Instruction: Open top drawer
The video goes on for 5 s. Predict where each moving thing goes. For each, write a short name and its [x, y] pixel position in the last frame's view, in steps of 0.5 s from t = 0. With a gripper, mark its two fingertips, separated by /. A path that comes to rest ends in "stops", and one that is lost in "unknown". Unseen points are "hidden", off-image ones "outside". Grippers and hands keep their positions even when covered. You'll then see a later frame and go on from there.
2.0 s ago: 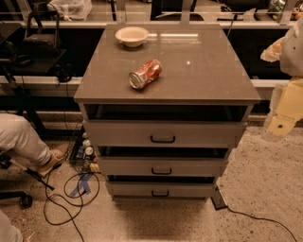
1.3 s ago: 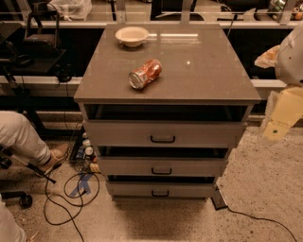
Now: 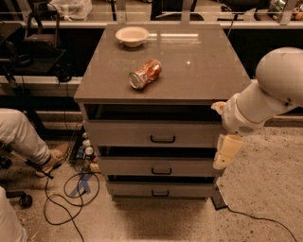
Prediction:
grey drawer with black handle: [164, 126] [164, 126] [164, 126] [164, 126] [164, 126] [165, 129] [165, 130] [165, 130] [165, 130] [165, 136] [165, 142]
robot gripper with yellow fingers: [218, 167]/[212, 106] [211, 168]/[209, 114] [203, 163]/[204, 115] [199, 157]/[201, 120] [198, 147]/[199, 136] [200, 145]/[201, 138] [200, 151]/[202, 134] [203, 162]/[205, 118] [205, 163]/[206, 118] [209, 158]/[209, 142] [211, 164]/[210, 156]

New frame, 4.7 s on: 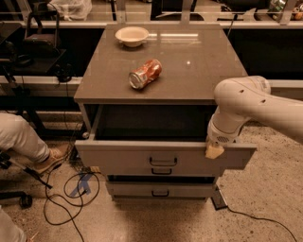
grey drawer with black handle: [165, 138] [166, 144] [166, 146] [166, 146] [166, 146] [166, 146] [166, 146] [166, 151] [167, 162] stops
robot gripper with yellow fingers: [210, 157]/[209, 149] [212, 167]/[211, 159] [212, 171]/[211, 163] [211, 170]/[210, 162] [212, 181]/[209, 149] [214, 193]/[210, 139] [217, 196]/[214, 147] [218, 191]/[216, 174] [223, 200]/[220, 190] stops

